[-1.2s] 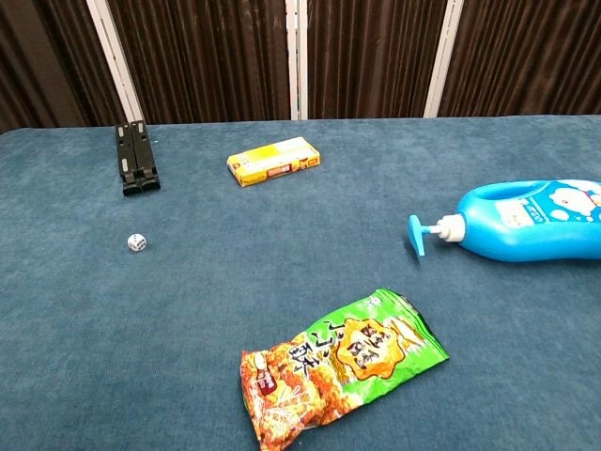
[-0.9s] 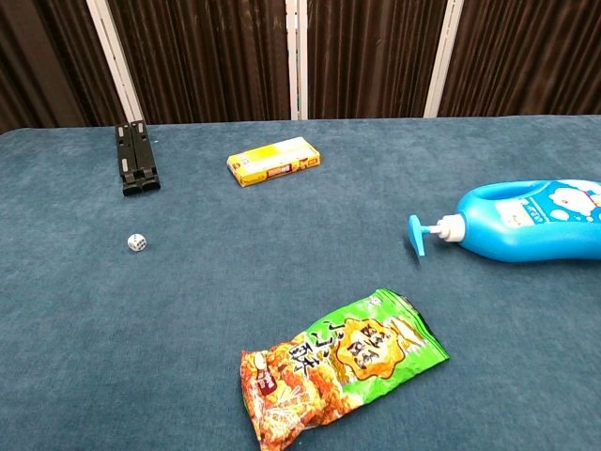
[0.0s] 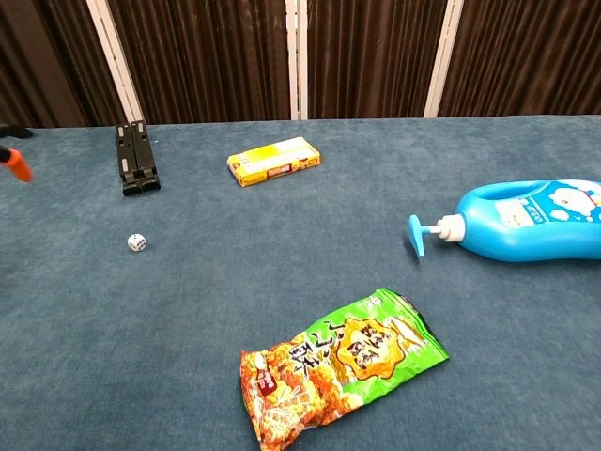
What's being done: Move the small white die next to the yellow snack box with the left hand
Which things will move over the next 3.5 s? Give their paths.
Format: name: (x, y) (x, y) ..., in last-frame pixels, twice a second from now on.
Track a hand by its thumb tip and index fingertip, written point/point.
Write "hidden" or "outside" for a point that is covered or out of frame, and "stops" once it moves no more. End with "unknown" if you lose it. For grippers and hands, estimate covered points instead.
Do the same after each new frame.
small white die: (137, 242) (137, 242) (137, 242) (137, 242) (133, 244) (186, 213) (265, 218) (253, 198)
left robot hand: (0, 235)/(28, 179) (85, 252)/(128, 213) (118, 250)/(149, 223) (131, 255)/(151, 239) (132, 252)/(143, 240) (165, 209)/(184, 184) (137, 169)/(183, 96) (4, 193)/(39, 95)

